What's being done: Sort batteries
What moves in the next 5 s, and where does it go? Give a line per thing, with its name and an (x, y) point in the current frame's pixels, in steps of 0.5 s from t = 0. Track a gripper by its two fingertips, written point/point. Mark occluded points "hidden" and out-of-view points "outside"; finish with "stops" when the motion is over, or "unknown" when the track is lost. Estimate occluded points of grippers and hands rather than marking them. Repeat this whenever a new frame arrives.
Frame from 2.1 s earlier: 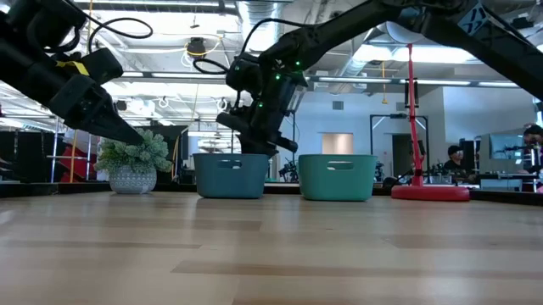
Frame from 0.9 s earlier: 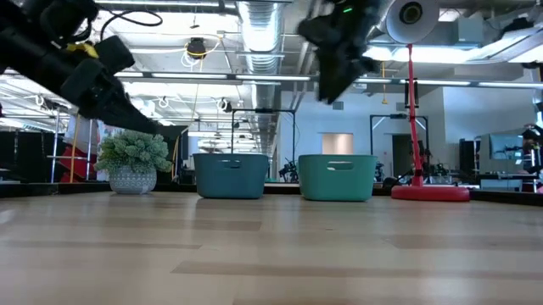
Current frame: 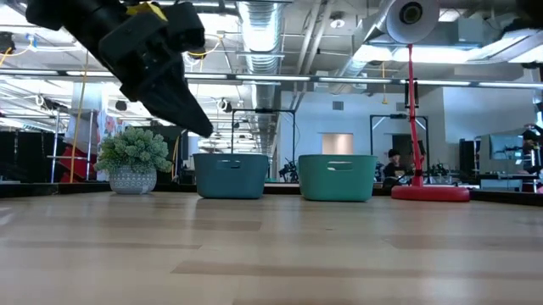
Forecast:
black and copper battery: hidden hidden hidden hidden (465, 136) (357, 124) (325, 136) hidden hidden hidden hidden
robot's left gripper: (211, 133)/(210, 130) (232, 138)/(234, 133) (236, 126)/(240, 118) (235, 127)/(239, 121) (232, 155)/(237, 152) (240, 173)/(242, 168) (246, 141)/(244, 137) (243, 144)/(242, 141) (242, 144)/(242, 141) (242, 143)/(242, 139) (214, 88)/(215, 80)
robot's right gripper: outside outside outside outside (462, 135)/(463, 135) (336, 111)/(337, 111) (327, 161)/(328, 161) (325, 176)/(329, 177) (324, 176)/(334, 177) (325, 136)/(335, 138) (363, 110)/(369, 113)

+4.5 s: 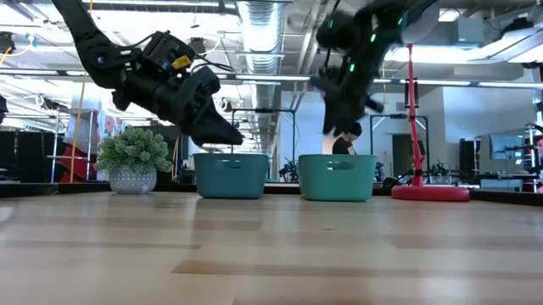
robot's left gripper: (242, 143)/(242, 139) (214, 88)/(215, 80) (177, 81)/(172, 71) (152, 86)/(143, 76) (141, 87)/(132, 77) (138, 103)/(130, 93) (141, 89)/(132, 80) (133, 62)/(122, 50) (133, 76)/(122, 68) stops
robot's right gripper: (325, 136)/(335, 138) (363, 110)/(369, 113) (381, 108)/(382, 111) (383, 107)/(383, 112) (397, 127)/(394, 134) (428, 123)/(421, 132) (438, 110)/(429, 121) (438, 80)/(428, 92) (434, 92)/(424, 103) (440, 129)/(430, 138) (442, 146)/(433, 153)

